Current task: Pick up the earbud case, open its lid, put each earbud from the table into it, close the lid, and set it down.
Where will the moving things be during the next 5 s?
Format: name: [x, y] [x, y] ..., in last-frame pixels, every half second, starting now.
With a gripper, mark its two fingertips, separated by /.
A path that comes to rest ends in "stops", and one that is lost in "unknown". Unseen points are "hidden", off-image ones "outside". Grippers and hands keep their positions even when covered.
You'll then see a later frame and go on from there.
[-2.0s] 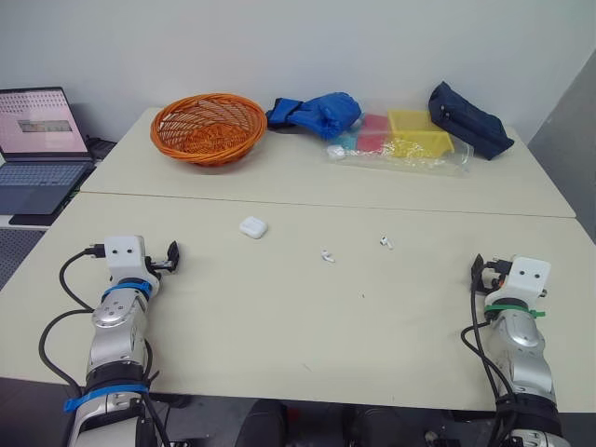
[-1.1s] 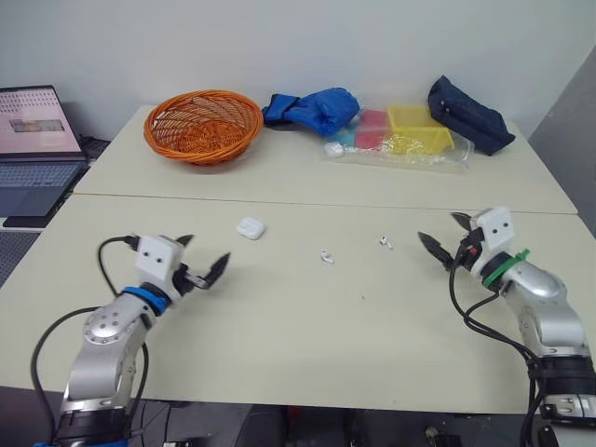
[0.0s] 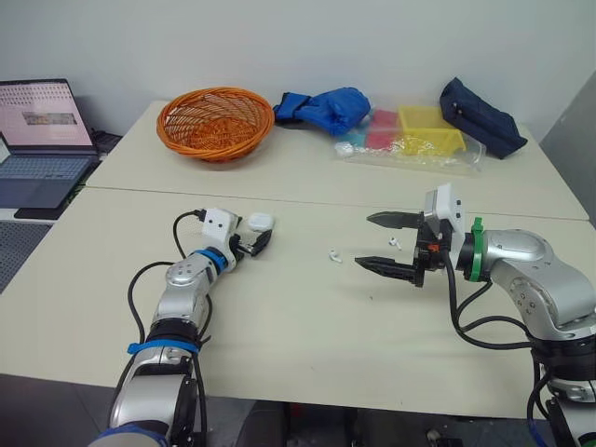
white earbud case: [261, 222] [264, 222] [265, 221] [270, 221] [271, 219] [268, 218] [263, 219] [264, 221] [297, 212] [342, 197] [349, 196]
left gripper: [242, 218]/[272, 230] [248, 219]/[280, 224] [250, 217]/[282, 221] [256, 212]/[269, 213] [256, 215]/[267, 217] [251, 211]/[271, 223] [252, 211]/[274, 228] [256, 212]/[278, 231] [293, 199]/[306, 225] [345, 177]/[345, 216] [353, 175]/[348, 219]
right gripper: [354, 260]/[366, 218] [356, 260]/[368, 219] [358, 259]/[370, 219] [357, 258]/[370, 218] [357, 256]/[370, 217] [358, 255]/[373, 216] [360, 257]/[376, 218] [361, 257]/[378, 219] [360, 239]/[377, 208] [349, 216]/[368, 196] [336, 216]/[355, 199]

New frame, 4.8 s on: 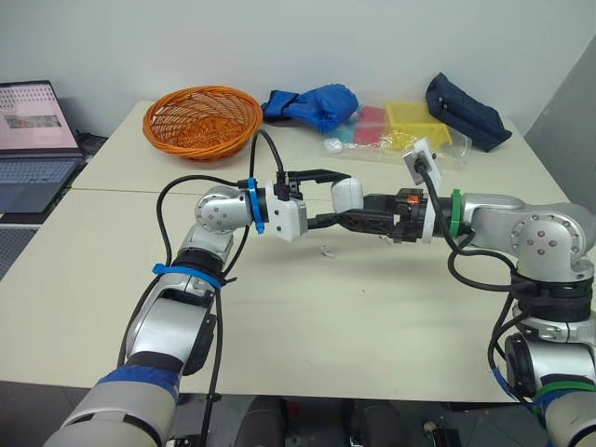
white earbud case: [347, 197] [351, 196] [355, 196] [346, 211] [338, 227] [333, 232] [334, 232] [336, 234] [337, 236] [338, 231] [340, 226]
left gripper: [351, 176]/[346, 217] [356, 174]/[352, 221] [360, 171]/[357, 225] [350, 192]/[346, 234] [340, 212]/[335, 243] [335, 220]/[331, 246] [334, 221]/[332, 247] [335, 222]/[332, 248] [334, 224]/[332, 244] [334, 222]/[335, 239] [333, 219]/[337, 235]
right gripper: [334, 218]/[355, 199] [339, 213]/[356, 199] [344, 209]/[358, 198] [338, 223]/[351, 210] [333, 237]/[344, 222] [330, 243]/[340, 225] [330, 243]/[341, 225] [332, 245]/[342, 227] [333, 246]/[344, 228] [336, 240]/[350, 215] [338, 233]/[356, 201]

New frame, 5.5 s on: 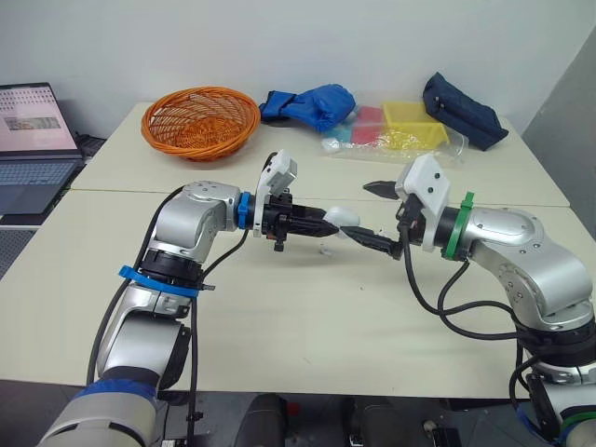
white earbud case: [341, 222] [340, 224] [311, 220] [263, 217] [259, 223] [259, 222] [289, 232] [327, 234] [342, 233] [346, 234] [347, 236]
white earbud: [324, 250] [324, 250] [322, 250] [318, 250] [315, 250] [332, 261] [427, 295] [469, 307] [472, 311] [475, 317] [476, 320]
left gripper: [332, 216]/[339, 230] [331, 220]/[338, 235] [302, 217]/[310, 231] [255, 216]/[264, 228] [251, 223]/[261, 235] [252, 222]/[262, 234] [281, 231]/[289, 245] [317, 232]/[326, 249] [332, 230]/[341, 248] [336, 232]/[345, 250] [337, 234]/[346, 252]
right gripper: [340, 227]/[362, 187] [347, 217]/[371, 177] [352, 225]/[375, 192] [332, 252]/[354, 228] [304, 256]/[321, 238] [327, 266]/[332, 257] [421, 300]/[425, 289] [464, 313]/[466, 301] [467, 320]/[470, 302] [467, 329]/[474, 302] [468, 333]/[475, 303]

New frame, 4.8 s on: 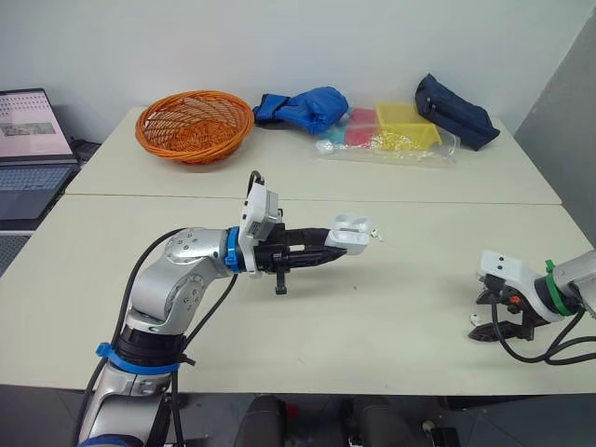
white earbud case: [348, 235] [345, 238] [342, 240] [344, 233] [349, 206] [355, 176] [355, 174] [356, 165] [357, 155] stops
white earbud: [476, 320] [476, 319] [476, 317] [439, 258] [395, 187] [367, 144] [356, 145] [355, 147] [357, 144] [356, 145] [352, 148]
left gripper: [338, 233]/[347, 250] [335, 235]/[344, 254] [332, 237]/[342, 256] [334, 232]/[344, 249] [339, 207]/[351, 222] [345, 180]/[359, 192] [346, 178]/[361, 190] [346, 172]/[361, 183] [346, 164]/[360, 176] stops
right gripper: [468, 335]/[476, 302] [468, 330]/[474, 305] [468, 324]/[472, 309] [435, 262]/[439, 253] [390, 191]/[398, 182] [358, 148]/[371, 139] [346, 148]/[359, 137] [346, 148]/[360, 139] [348, 145]/[361, 138] [346, 145]/[360, 137] [341, 149]/[361, 139]

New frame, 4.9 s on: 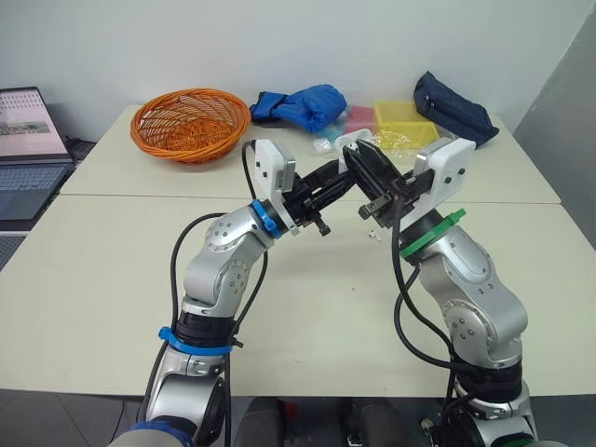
white earbud case: [356, 151] [354, 150] [338, 157] [323, 164] [315, 169] [317, 173] [319, 176] [323, 180] stops
white earbud: [353, 147] [348, 152] [333, 159] [318, 165] [310, 171] [312, 175] [314, 179] [317, 183] stops
white earbud: [373, 235] [373, 235] [372, 234] [371, 234] [388, 245] [433, 274] [477, 302] [497, 317] [500, 319] [500, 318] [489, 314]
left gripper: [345, 160]/[359, 172] [343, 158]/[358, 170] [328, 164]/[343, 176] [313, 169]/[328, 182] [305, 174]/[319, 187] [308, 177]/[322, 190] [310, 181]/[324, 193] [313, 184]/[327, 196] stops
right gripper: [343, 147]/[358, 140] [333, 155]/[372, 136] [344, 188]/[374, 170] [354, 220]/[375, 205] [379, 252]/[391, 237] [425, 281]/[432, 266] [471, 310]/[472, 295] [490, 328]/[490, 304] [490, 333]/[491, 303] [491, 328]/[491, 310] [482, 321]/[482, 309]

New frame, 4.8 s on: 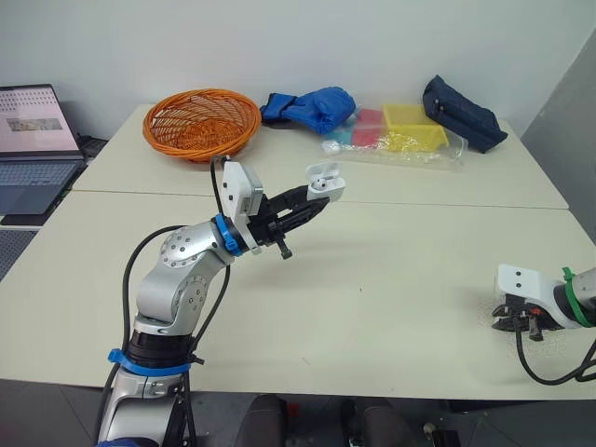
white earbud case: [325, 182] [324, 182] [330, 177] [336, 173] [340, 171] [341, 171] [341, 171] [341, 169] [345, 170] [350, 175] [355, 180]
white earbud: [319, 184] [319, 184] [325, 180] [331, 175] [335, 172] [336, 173] [336, 172] [336, 170] [338, 170] hidden hidden
white earbud: [500, 318] [472, 308] [430, 242] [387, 176] [360, 140] [357, 150] [353, 161] [352, 168] [354, 168] hidden hidden
left gripper: [316, 185]/[330, 198] [315, 185]/[329, 197] [320, 181]/[334, 194] [326, 177]/[340, 190] [330, 175]/[344, 188] [331, 175]/[345, 188] [331, 175]/[346, 187] [331, 173]/[345, 186] [333, 174]/[348, 187] [338, 176]/[353, 189] [343, 179]/[358, 192]
right gripper: [492, 326]/[492, 314] [467, 314]/[467, 303] [422, 246]/[426, 236] [378, 178]/[386, 169] [350, 142]/[361, 132] [347, 151]/[358, 142] [342, 162]/[358, 149] [349, 153]/[380, 125] [374, 120]/[405, 86] [365, 133]/[386, 111] [356, 146]/[367, 136]

